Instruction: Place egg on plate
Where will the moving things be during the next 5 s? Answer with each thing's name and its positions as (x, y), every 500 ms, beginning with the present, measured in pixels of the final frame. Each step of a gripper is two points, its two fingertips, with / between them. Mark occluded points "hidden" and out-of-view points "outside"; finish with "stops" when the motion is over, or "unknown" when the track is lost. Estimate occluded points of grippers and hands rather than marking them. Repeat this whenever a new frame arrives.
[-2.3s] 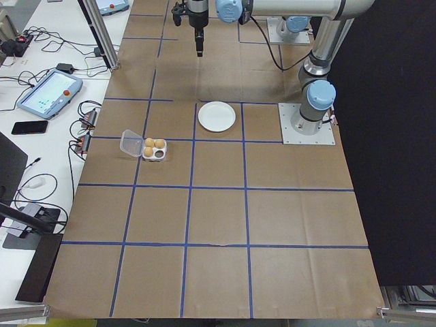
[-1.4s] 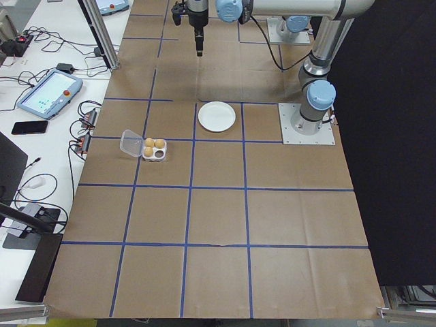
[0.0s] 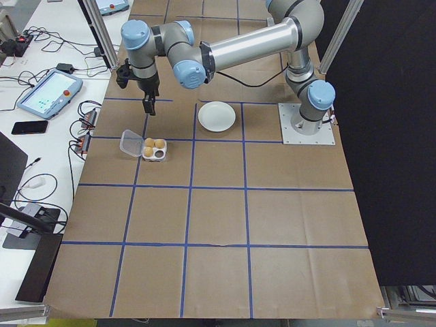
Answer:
brown egg: (159, 144) (159, 144) (159, 144) (159, 144) (159, 144) (159, 143) (162, 137) (166, 129) (177, 123) (195, 118) (212, 113)
robot's left gripper: (153, 114)/(157, 96) (152, 131)/(156, 114) (157, 145)/(161, 129) (160, 153)/(164, 137) (160, 151)/(163, 140) (161, 148)/(163, 142) (161, 145)/(162, 142) (164, 136)/(165, 133) (185, 119)/(185, 116) (218, 107)/(218, 105) (221, 110)/(221, 107)

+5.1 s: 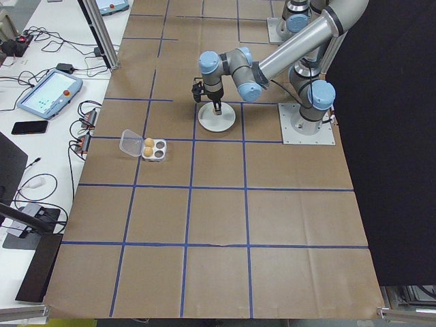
brown egg: (217, 111) (212, 113) (207, 116) (203, 118) (203, 118) (203, 119) (203, 119) (203, 119) hidden hidden hidden
robot's left gripper: (219, 112)/(219, 110) (217, 121)/(215, 106) (213, 116)/(212, 101) (203, 99)/(202, 84) (180, 102)/(184, 86) (156, 119)/(166, 103) (144, 133)/(162, 122) (141, 151)/(161, 143) (140, 156)/(159, 148) stops

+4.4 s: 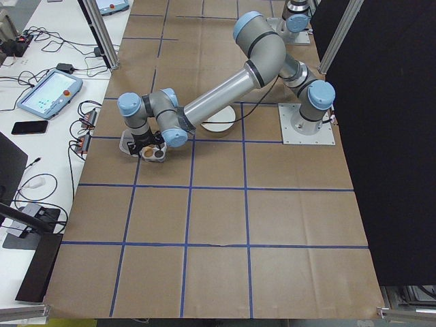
brown egg: (149, 151) (149, 151) (150, 149) (153, 143) (157, 136) (168, 129) (188, 122) (209, 114) (215, 115) (212, 120) (212, 120)
robot's left gripper: (141, 156)/(159, 149) (142, 157)/(157, 151) (144, 154)/(154, 150) (143, 152)/(152, 149) (145, 142)/(155, 138) (171, 122)/(177, 116) (202, 105)/(203, 99) (216, 113)/(216, 106) (215, 118)/(215, 104) (205, 112)/(205, 99) (195, 99)/(194, 85)

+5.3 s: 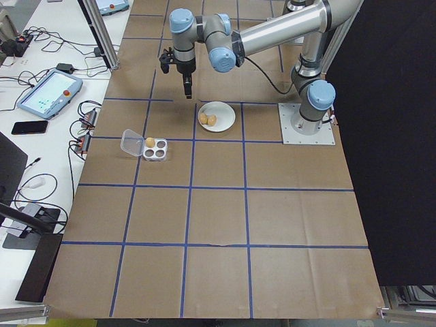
brown egg: (150, 142) (150, 142) (150, 142) (150, 142) (150, 142) (150, 142) (151, 139) (152, 134) (162, 122) (179, 116) (199, 114)
robot's left gripper: (183, 101)/(183, 86) (158, 123)/(160, 107) (146, 143)/(149, 127) (150, 149)/(152, 135) (151, 148)/(153, 137) (152, 147)/(153, 140) (152, 146)/(153, 142) (154, 138)/(155, 134) (173, 118)/(173, 114) (204, 106)/(203, 102) (213, 114)/(212, 106)

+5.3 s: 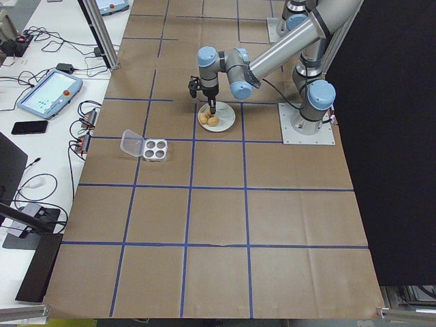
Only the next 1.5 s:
robot's left gripper: (214, 115)/(212, 102) (209, 108)/(208, 95) (206, 76)/(205, 63) (211, 57)/(210, 44)

